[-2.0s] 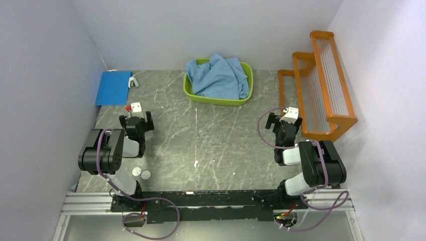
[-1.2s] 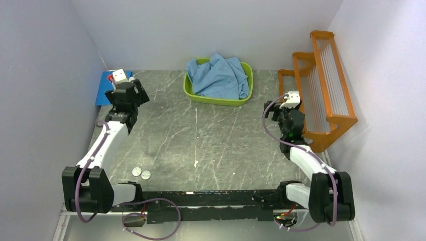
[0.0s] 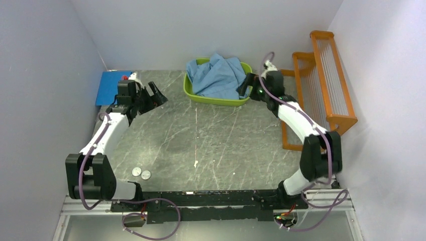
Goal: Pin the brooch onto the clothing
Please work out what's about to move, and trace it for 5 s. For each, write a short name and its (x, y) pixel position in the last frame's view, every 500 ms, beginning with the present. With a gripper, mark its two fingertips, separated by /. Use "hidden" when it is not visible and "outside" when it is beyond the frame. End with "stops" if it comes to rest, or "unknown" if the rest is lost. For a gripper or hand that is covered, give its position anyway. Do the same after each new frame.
light blue shirt: (218, 79) (218, 79) (218, 79) (218, 77) (231, 87) (232, 133) (225, 153) (225, 153) (224, 156) (223, 158) (222, 160)
robot's left gripper: (152, 106)/(167, 99) (154, 93)/(168, 85) (158, 98)/(172, 92) (158, 98)/(171, 92) (157, 97)/(171, 92) (155, 96)/(170, 91) (163, 97)/(177, 94) (169, 103)/(184, 101) (168, 103)/(183, 102) (167, 104)/(182, 102) (161, 101)/(178, 99)
robot's right gripper: (237, 89)/(252, 93) (215, 84)/(231, 85) (209, 90)/(221, 91) (214, 79)/(214, 79) (240, 50)/(240, 49) (228, 80)/(229, 79) (226, 111)/(241, 109) (241, 105)/(256, 110) (235, 103)/(247, 107) (232, 107)/(233, 107) (217, 132)/(227, 125)

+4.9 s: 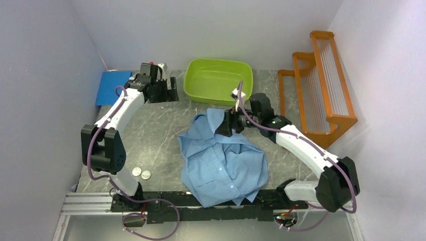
green plastic tub: (218, 82) (218, 82) (218, 82) (216, 81) (213, 81) (201, 81) (186, 81) (171, 81) (166, 81) stops
robot's left gripper: (162, 101)/(178, 100) (164, 105)/(180, 103) (165, 103)/(181, 101) (165, 102)/(181, 100) (162, 97)/(178, 96) (160, 96)/(176, 95) (158, 96)/(174, 94) (162, 96)/(177, 94) (195, 94)/(207, 95) (201, 90)/(212, 90) (199, 87)/(213, 87)
robot's right gripper: (215, 131)/(224, 126) (224, 122)/(237, 119) (234, 115)/(247, 118) (238, 93)/(252, 98) (234, 85)/(248, 88) (206, 86)/(219, 85) (190, 78)/(200, 80) (203, 82)/(215, 84) (230, 94)/(245, 94) (237, 122)/(253, 122) (237, 130)/(253, 129)

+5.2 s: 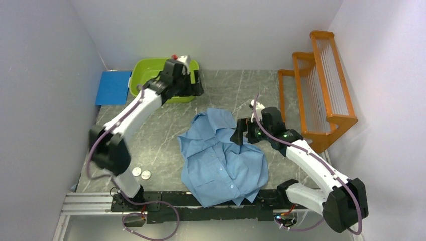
light blue shirt: (222, 160) (222, 160) (222, 160) (221, 157) (214, 142) (207, 133) (207, 138) (205, 142) (199, 146) (192, 149) (188, 151)
robot's left gripper: (188, 93)/(204, 92) (174, 158)/(189, 152) (178, 149)/(190, 144) (182, 135)/(182, 135) (159, 100)/(159, 100) (124, 98)/(124, 98) (163, 122)/(163, 122) (157, 141)/(170, 144) (168, 143)/(182, 141) (177, 140)/(189, 138) (161, 143)/(175, 139)
robot's right gripper: (231, 138)/(246, 135) (220, 148)/(237, 140) (223, 141)/(239, 134) (233, 131)/(233, 131) (251, 98)/(251, 98) (276, 90)/(276, 90) (222, 57)/(222, 57) (179, 120)/(191, 109) (229, 125)/(243, 124) (234, 145)/(244, 146) (191, 133)/(196, 130)

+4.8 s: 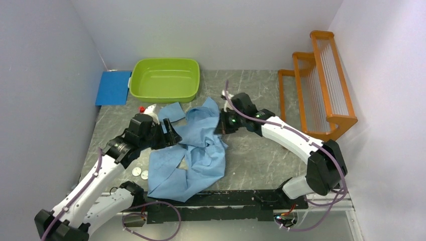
light blue shirt: (188, 151) (189, 151) (189, 151) (189, 151) (187, 151) (181, 151) (180, 151) (186, 149) (200, 147) stops
robot's left gripper: (168, 141)/(181, 138) (149, 146)/(164, 139) (174, 143)/(187, 140) (215, 144)/(231, 147) (213, 145)/(213, 145) (184, 134)/(184, 134) (183, 138)/(183, 138) (171, 132)/(186, 133) (184, 125)/(197, 137) (205, 118)/(209, 131) (211, 131)/(211, 133)
robot's right gripper: (214, 133)/(215, 133) (184, 154)/(194, 145) (227, 139)/(240, 136) (243, 140)/(259, 143) (235, 145)/(251, 147) (215, 146)/(225, 144) (198, 144)/(202, 144) (212, 122)/(212, 122) (237, 132)/(238, 132) stops

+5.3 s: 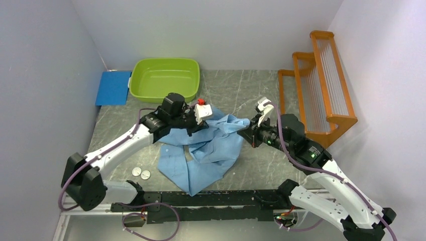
light blue shirt: (200, 147) (211, 120) (207, 124) (204, 132) (204, 143) (205, 148) (201, 142) (194, 134) (194, 130) stops
robot's left gripper: (208, 126)/(208, 126) (188, 90)/(188, 90) (174, 89)/(174, 89) (182, 96)/(182, 96) (163, 98)/(182, 111) (172, 149)/(189, 152) (180, 150)/(180, 150) (149, 108)/(149, 108) (115, 86)/(136, 93) (158, 129)/(176, 130) (203, 153)/(218, 158)
robot's right gripper: (239, 130)/(239, 130) (242, 98)/(242, 97) (254, 89)/(254, 89) (243, 90)/(244, 90) (237, 96)/(256, 92) (233, 141)/(247, 143) (231, 145)/(231, 145) (242, 117)/(242, 117) (232, 99)/(239, 99) (233, 125)/(245, 125) (235, 147)/(246, 150)

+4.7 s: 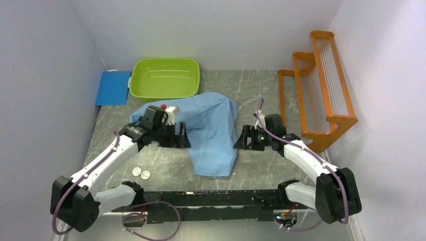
robot's left gripper: (176, 145)/(191, 146) (217, 153)/(233, 160) (223, 159)/(224, 160) (216, 151)/(216, 151) (217, 153)/(218, 154) (213, 152)/(221, 156) (205, 154)/(215, 156) (209, 154)/(211, 154) (207, 152)/(207, 152) (208, 152)/(208, 152) (191, 149)/(204, 149)
robot's right gripper: (234, 146)/(246, 147) (237, 145)/(248, 149) (239, 146)/(251, 151) (234, 144)/(241, 143) (222, 146)/(227, 144) (219, 140)/(224, 138) (220, 146)/(223, 146) (216, 149)/(218, 149) (217, 149)/(220, 149) (210, 156)/(211, 156) (208, 129)/(208, 129)

